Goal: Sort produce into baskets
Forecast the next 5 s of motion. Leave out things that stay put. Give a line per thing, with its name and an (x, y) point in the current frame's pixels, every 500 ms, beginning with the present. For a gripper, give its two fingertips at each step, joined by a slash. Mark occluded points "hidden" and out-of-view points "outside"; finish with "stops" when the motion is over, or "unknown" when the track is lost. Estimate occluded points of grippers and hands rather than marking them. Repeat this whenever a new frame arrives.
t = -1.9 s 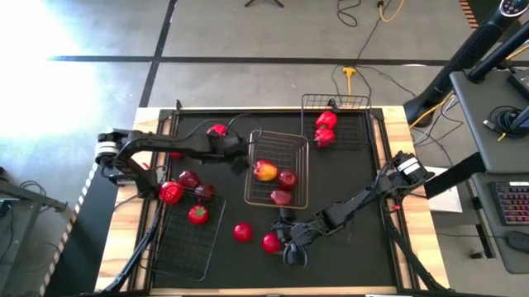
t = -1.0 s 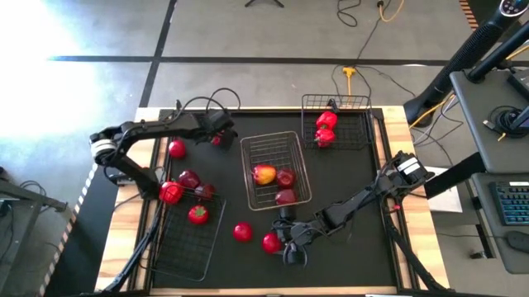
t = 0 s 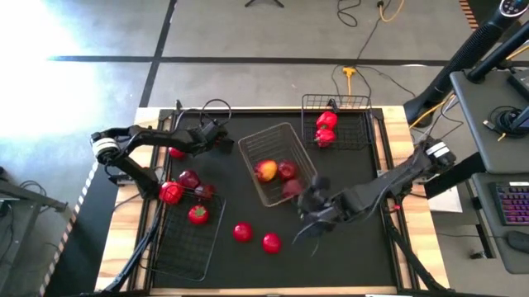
silver wire basket: (278, 164) (276, 161) (275, 158) (271, 156) (264, 154) stops
yellow-red apple: (266, 171) (263, 168) (260, 165) (257, 162) (253, 160) (260, 154) stops
dark red apple: (287, 169) (284, 167) (281, 165) (278, 163) (274, 162) (276, 166) stops
dark red apple: (292, 188) (290, 185) (287, 182) (284, 180) (279, 179) (267, 182) stops
red bell pepper: hidden hidden hidden (237, 150) (251, 192) (261, 207) (266, 229) (266, 235) (269, 237) stops
red tomato: (271, 243) (271, 243) (271, 243) (271, 243) (271, 243) (271, 243) (271, 246) (269, 259) (269, 264) stops
left gripper: (216, 129)/(224, 144) (220, 128)/(229, 143) (224, 128)/(234, 143) (232, 145)/(240, 160) (246, 186)/(250, 202) (260, 200)/(257, 217) (269, 222)/(265, 239) (271, 229)/(265, 244) stops
right gripper: (296, 198)/(298, 211) (289, 199)/(291, 210) (282, 199)/(285, 209) (279, 194)/(282, 203) (283, 180)/(286, 188) (282, 195)/(287, 205) (293, 214)/(302, 234) (296, 213)/(299, 235) (290, 218)/(292, 241) (274, 224)/(275, 246) (269, 226)/(267, 245)

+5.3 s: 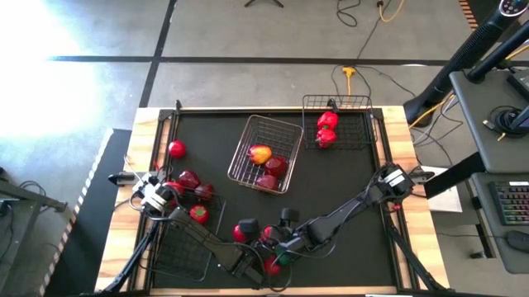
red bell pepper: (271, 235) (276, 224) (327, 153) (351, 119) (343, 117) (345, 125) stops
left gripper: (275, 228)/(267, 247) (260, 224)/(264, 246) (205, 196)/(223, 220) (194, 180)/(217, 203) (193, 179)/(216, 201) (175, 155)/(198, 174) (169, 139)/(193, 153) (184, 142)/(204, 159) (179, 154)/(198, 167) (173, 166)/(198, 175) (167, 178)/(194, 185)
right gripper: (269, 227)/(268, 244) (274, 216)/(274, 233) (334, 148)/(322, 161) (353, 113)/(345, 127) (343, 111)/(338, 125) (347, 115)/(336, 130) (336, 113)/(327, 134) (311, 130)/(303, 149) (290, 150)/(283, 169) (281, 152)/(275, 172) (278, 152)/(272, 172)

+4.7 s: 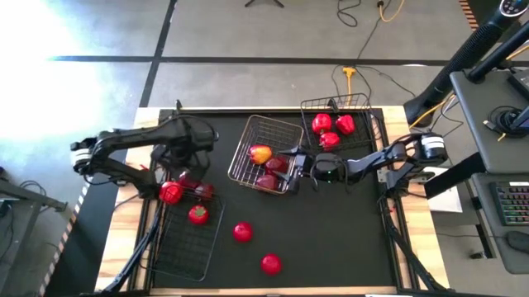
red bell pepper: (171, 192) (171, 192) (171, 192) (172, 191) (173, 189) (180, 179) (190, 166) (200, 153) (243, 167) (272, 201) (282, 218)
dark red apple: (189, 180) (188, 181) (188, 181) (190, 180) (191, 179) (198, 178) (207, 177) (215, 175) (220, 189) (221, 194) (222, 195)
left gripper: (171, 171)/(198, 178) (164, 182)/(191, 190) (161, 183)/(187, 195) (163, 182)/(185, 194) (164, 181)/(184, 192) (173, 171)/(191, 182) (183, 158)/(201, 170) (193, 146)/(211, 158) (241, 158)/(244, 176) (275, 191)/(270, 211) (285, 209)/(280, 228)
right gripper: (279, 152)/(273, 172) (278, 152)/(272, 172) (278, 152)/(272, 172) (278, 152)/(272, 172) (278, 152)/(272, 172) (278, 152)/(272, 172) (278, 152)/(272, 172) (278, 152)/(272, 172) (278, 152)/(273, 172) (292, 187)/(293, 211) (302, 207)/(303, 233)

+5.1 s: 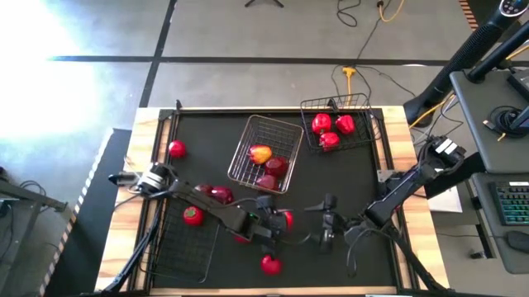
red bell pepper: (283, 220) (283, 221) (283, 221) (283, 221) (283, 218) (283, 215) (281, 212) (278, 209) (277, 209) (278, 212) (279, 214)
left gripper: (286, 211)/(282, 230) (286, 211)/(281, 230) (285, 212)/(281, 230) (285, 212)/(280, 230) (273, 209)/(278, 229) (261, 205)/(275, 229) (266, 204)/(274, 220) (270, 203)/(272, 211) (273, 204)/(272, 210) (274, 205)/(273, 213) (275, 207)/(274, 217)
right gripper: (303, 210)/(304, 236) (296, 212)/(297, 232) (288, 215)/(289, 228) (280, 217)/(282, 224) (280, 212)/(282, 224) (280, 208)/(282, 223) (279, 206)/(280, 219) (277, 204)/(278, 216) (277, 204)/(277, 216) (276, 205)/(277, 219) (276, 207)/(277, 222)

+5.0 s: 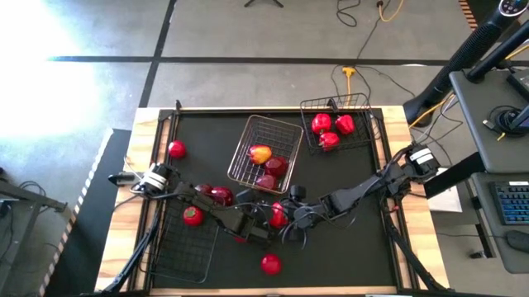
red bell pepper: (279, 214) (302, 180) (325, 146) (342, 118) (338, 117) (333, 120) (335, 124) stops
left gripper: (275, 207)/(274, 217) (269, 203)/(272, 219) (263, 199)/(271, 222) (259, 196)/(270, 224) (259, 196)/(270, 224) (256, 195)/(268, 221) (241, 184)/(256, 208) (215, 169)/(231, 189) (189, 153)/(205, 170) (170, 141)/(186, 154) (175, 141)/(189, 153)
right gripper: (276, 207)/(277, 222) (300, 173)/(298, 187) (323, 139)/(319, 153) (342, 111)/(336, 125) (340, 110)/(332, 125) (336, 112)/(327, 130) (335, 120)/(325, 141) (328, 139)/(320, 162) (321, 158)/(314, 182) (316, 173)/(310, 199) (316, 174)/(310, 199)

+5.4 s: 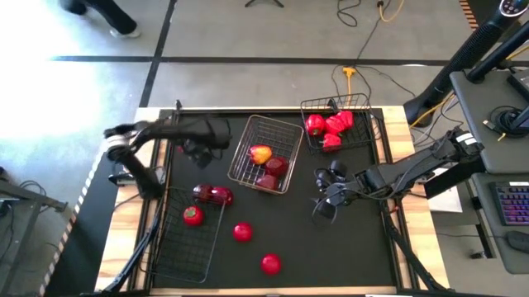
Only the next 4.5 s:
black wire basket: (184, 235) (189, 246) (194, 257) (197, 264) (199, 264) (200, 263) (201, 262) (199, 258) (189, 248) (189, 248)
red tomato with green stem: (193, 215) (195, 239) (196, 263) (198, 276) (199, 271) (201, 270) (205, 270) (207, 271) hidden (194, 247)
red tomato: (184, 146) (188, 179) (192, 213) (195, 232) (198, 231) (203, 231) (209, 233) (209, 232) (189, 223) (187, 224)
red tomato: (242, 232) (242, 232) (242, 232) (242, 232) (242, 232) (242, 231) (243, 230) (244, 225) (245, 209) (245, 210)
left gripper: (179, 141)/(192, 153) (182, 173)/(195, 185) (185, 206)/(199, 218) (188, 225)/(202, 237) (191, 223)/(204, 236) (196, 224)/(209, 237) (202, 225)/(214, 239) (203, 223)/(215, 238) (188, 213)/(205, 229) (205, 213)/(223, 233)

